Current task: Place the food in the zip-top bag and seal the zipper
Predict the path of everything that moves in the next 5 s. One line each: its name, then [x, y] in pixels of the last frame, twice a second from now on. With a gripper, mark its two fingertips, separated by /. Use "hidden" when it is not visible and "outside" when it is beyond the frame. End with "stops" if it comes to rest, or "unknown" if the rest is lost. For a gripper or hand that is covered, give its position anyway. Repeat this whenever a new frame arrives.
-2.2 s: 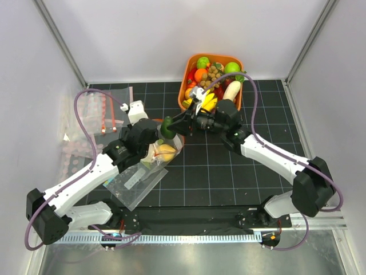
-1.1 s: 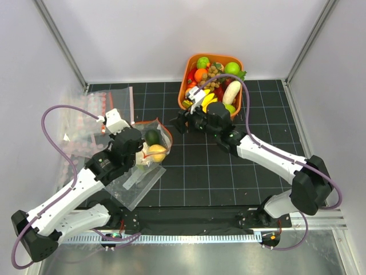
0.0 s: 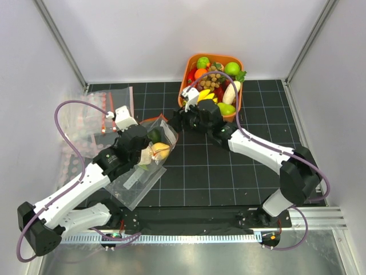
clear zip-top bag with orange zipper: [155, 141] [156, 142] [156, 143] [155, 144] [155, 144] [156, 145] [156, 145] [157, 145] [157, 145] [159, 148] [162, 151]
bunch of tan longans: [212, 78] [212, 78] [212, 78] hidden [204, 83] [197, 92] [203, 107] [202, 118] [183, 140] [170, 150] [168, 146]
round yellow fruit: [161, 151] [161, 152] [161, 153] [160, 154] [160, 154] [161, 154] [161, 155] [162, 155] [161, 156] [164, 159] [169, 164]
white cauliflower: [144, 156] [145, 156] [144, 157] [144, 157] [144, 157] [144, 157] [144, 157] [145, 157] [145, 157] [148, 158] [151, 161]
robot's left gripper: [143, 129]/[143, 129] [144, 129]/[144, 129] [144, 130]/[144, 130] [143, 130]/[143, 130] [143, 130]/[143, 130] [145, 131]/[145, 131] [146, 131]/[146, 131] [149, 131]/[149, 131] [149, 130]/[149, 130] [150, 131]/[150, 131] [156, 134]/[156, 134]
robot's right gripper: [169, 122]/[178, 115] [200, 100]/[219, 100] [208, 77]/[228, 81] [203, 81]/[220, 76] [208, 83]/[211, 82] [201, 73]/[205, 72] [209, 102]/[212, 101] [213, 106]/[216, 105] [185, 128]/[186, 125] [170, 139]/[170, 136] [169, 127]/[170, 125]

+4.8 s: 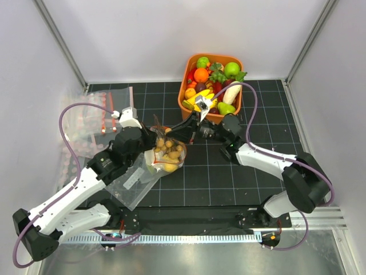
clear zip-top bag with orange zipper: [163, 151] [161, 151] [157, 153] [160, 153] [159, 152] [156, 149] [156, 146] [189, 141] [170, 150] [167, 150] [164, 150]
bunch of tan longans: [169, 147] [167, 146] [162, 153] [164, 152] [164, 148] [159, 144] [159, 142] [184, 131] [177, 146] [174, 146] [171, 144]
round yellow fruit: [170, 164] [168, 164] [165, 166] [167, 167] [168, 163] [164, 160] [164, 157] [203, 146] [177, 163] [173, 164] [170, 163]
white cauliflower: [153, 160] [149, 162] [147, 160] [148, 162] [148, 162] [145, 161] [145, 159] [201, 151] [161, 157] [156, 158] [153, 158]
robot's left gripper: [156, 133]/[156, 133] [155, 133]/[155, 133] [154, 134]/[154, 134] [154, 134]/[154, 134] [153, 134]/[154, 134] [144, 133]/[145, 133] [139, 132]/[139, 132] [161, 133]/[161, 133] [164, 133]/[164, 133] [155, 132]/[155, 132] [157, 132]/[157, 132]
robot's right gripper: [167, 133]/[167, 131] [167, 137]/[168, 134] [162, 156]/[168, 140] [165, 146]/[168, 141] [165, 144]/[175, 132] [172, 134]/[184, 124] [173, 131]/[173, 131] [193, 114]/[193, 114] [184, 135]/[193, 130] [184, 137]/[195, 134] [188, 138]/[188, 138]

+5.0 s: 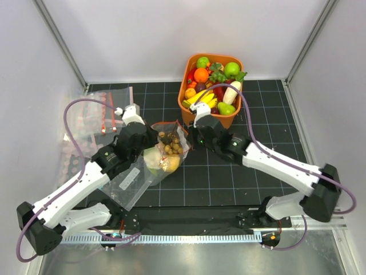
clear zip-top bag with orange zipper: [164, 150] [191, 149] [199, 147] [184, 149] [188, 148] [197, 146] [199, 146] [197, 145] [194, 146] [192, 148] [193, 149]
dark green avocado: [167, 140] hidden hidden [184, 140] [196, 139] hidden hidden hidden hidden hidden hidden
bunch of tan longans: [171, 144] [191, 152] [203, 155] [185, 153] [188, 152] [194, 150] [195, 150] [192, 150] [187, 150] [186, 154] [187, 157]
round yellow fruit: [170, 163] [199, 175] [213, 169] [182, 171] [187, 170] [193, 169] [194, 169] [187, 165] [178, 163] stops
white cauliflower: [153, 158] [211, 162] [217, 160] [187, 162] [191, 160] [206, 156] [208, 155] [203, 157] [197, 159] stops
robot's left gripper: [157, 132]/[157, 132] [169, 134]/[169, 134] [180, 137]/[180, 137] [177, 137]/[177, 137] [165, 134]/[184, 136] [166, 142]/[182, 149] [177, 147]/[185, 152] [178, 144]/[178, 144] [175, 141]/[175, 141] [182, 146]/[182, 146] [180, 146]/[180, 146]
robot's right gripper: [188, 138]/[188, 138] [196, 129]/[196, 129] [204, 130]/[204, 130] [193, 136]/[194, 135] [202, 131]/[202, 131] [211, 127]/[211, 127] [212, 126]/[212, 126] [213, 129]/[213, 129] [211, 129]/[224, 126] [185, 140]/[192, 135] [182, 143]/[187, 139]

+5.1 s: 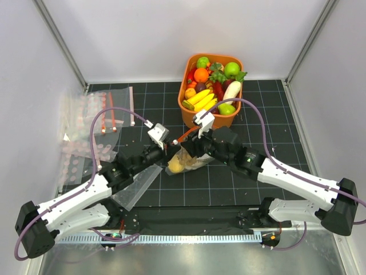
clear zip-top bag with orange zipper: [193, 150] [194, 150] [192, 153] [190, 156] [188, 158] [188, 159] [195, 162] [200, 171] [202, 174] [184, 168] [156, 154]
dark green avocado: hidden hidden hidden hidden [205, 162] [201, 171] [207, 174] [210, 180] [210, 185] [191, 180] [167, 164]
bunch of tan longans: [187, 157] [188, 157] [188, 160] [186, 163] [183, 165] [180, 167] [186, 172] [190, 176] [188, 176] [172, 172] [149, 162]
round yellow fruit: [176, 165] [176, 166] [176, 168] [174, 172] [172, 175] [168, 171] [172, 174] [175, 179] [175, 176] [156, 175] [131, 174]
white cauliflower: [197, 162] [196, 163] [195, 164] [194, 167] [194, 171] [190, 176] [194, 179] [197, 182] [196, 182] [177, 179] [151, 171]
robot's left gripper: [180, 146]/[180, 146] [181, 147]/[181, 147] [180, 148]/[180, 148] [177, 148]/[177, 148] [168, 145]/[168, 145] [169, 145]/[169, 145] [180, 153]/[180, 153] [185, 162]/[185, 162] [184, 163]/[184, 163] [172, 156]/[172, 156] [140, 142]/[140, 142]
robot's right gripper: [182, 143]/[188, 138] [188, 136]/[194, 132] [183, 141]/[185, 139] [175, 141]/[175, 141] [174, 142]/[174, 142] [181, 143]/[186, 139] [181, 146]/[189, 137] [181, 157]/[184, 144] [180, 159]/[180, 159] [176, 156]/[176, 155] [180, 150]/[180, 150]

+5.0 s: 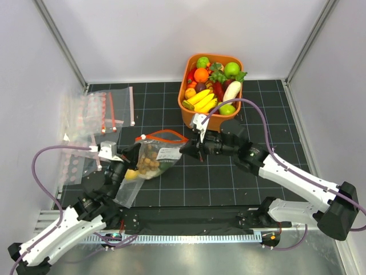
clear zip-top bag with orange zipper: [156, 154] [162, 155] [182, 174] [188, 178] stops
dark green avocado: [166, 164] [173, 160] [199, 175] [197, 189] [198, 190] stops
bunch of tan longans: [149, 162] [158, 162] [180, 175] [178, 180] [180, 181] [180, 182] stops
round yellow fruit: [131, 174] [141, 172] [165, 189] [160, 184] [160, 184] [160, 183] [160, 183] [162, 184] stops
white cauliflower: [150, 171] [157, 167] [184, 186] [180, 190] [181, 190] [181, 191] stops
robot's left gripper: [140, 142]/[140, 142] [161, 148]/[161, 148] [172, 158]/[172, 158] [177, 165]/[177, 165] [177, 165]/[177, 165] [176, 161]/[177, 163] [171, 160]/[171, 160] [147, 149]/[148, 150] [169, 150]/[177, 161] [161, 148]/[169, 163] [173, 153]/[178, 163]
robot's right gripper: [180, 150]/[180, 150] [181, 151]/[185, 142] [183, 157]/[187, 142] [181, 164]/[183, 151] [181, 162]/[181, 161] [180, 163]/[180, 162] stops

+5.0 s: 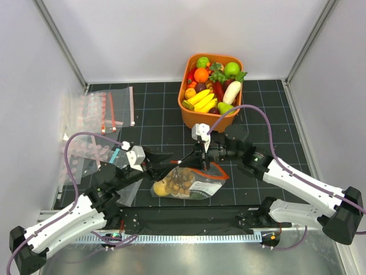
clear zip-top bag with orange zipper: [189, 180] [188, 180] [184, 177] [176, 171] [168, 166] [169, 165] [169, 167] [169, 166] [171, 159] [176, 141] [178, 136]
dark green avocado: [198, 193] [197, 192] [193, 190] [186, 184] [181, 176] [184, 174] [182, 178] [183, 176] [187, 166] [192, 147] [194, 142]
bunch of tan longans: [181, 184] [179, 183] [174, 180] [165, 174] [160, 169] [162, 168] [160, 170] [161, 170] [165, 163] [171, 149] [172, 144]
round yellow fruit: [162, 187] [161, 185] [159, 180] [156, 175] [151, 173] [153, 174] [150, 175] [150, 175] [155, 170] [161, 156] [162, 151]
white cauliflower: [181, 193] [181, 192] [178, 189] [172, 183] [168, 179] [172, 178] [170, 181] [170, 181] [176, 174] [182, 159] [184, 155]
robot's left gripper: [174, 154]/[178, 162] [174, 161]/[174, 161] [164, 157]/[164, 157] [144, 148]/[144, 148] [135, 146]/[135, 146] [135, 147]/[135, 147] [134, 147]/[134, 147] [135, 148]/[135, 148] [139, 142]/[139, 142] [146, 121]/[159, 122] [121, 131]/[139, 127]
robot's right gripper: [179, 164]/[179, 163] [179, 163]/[179, 162] [178, 162]/[178, 161] [178, 158]/[179, 157] [183, 152]/[184, 151] [197, 150]/[198, 150] [199, 156]/[200, 156] [205, 157]/[205, 157] [205, 143]/[206, 142] [208, 127]/[224, 123] [226, 117]/[246, 121]

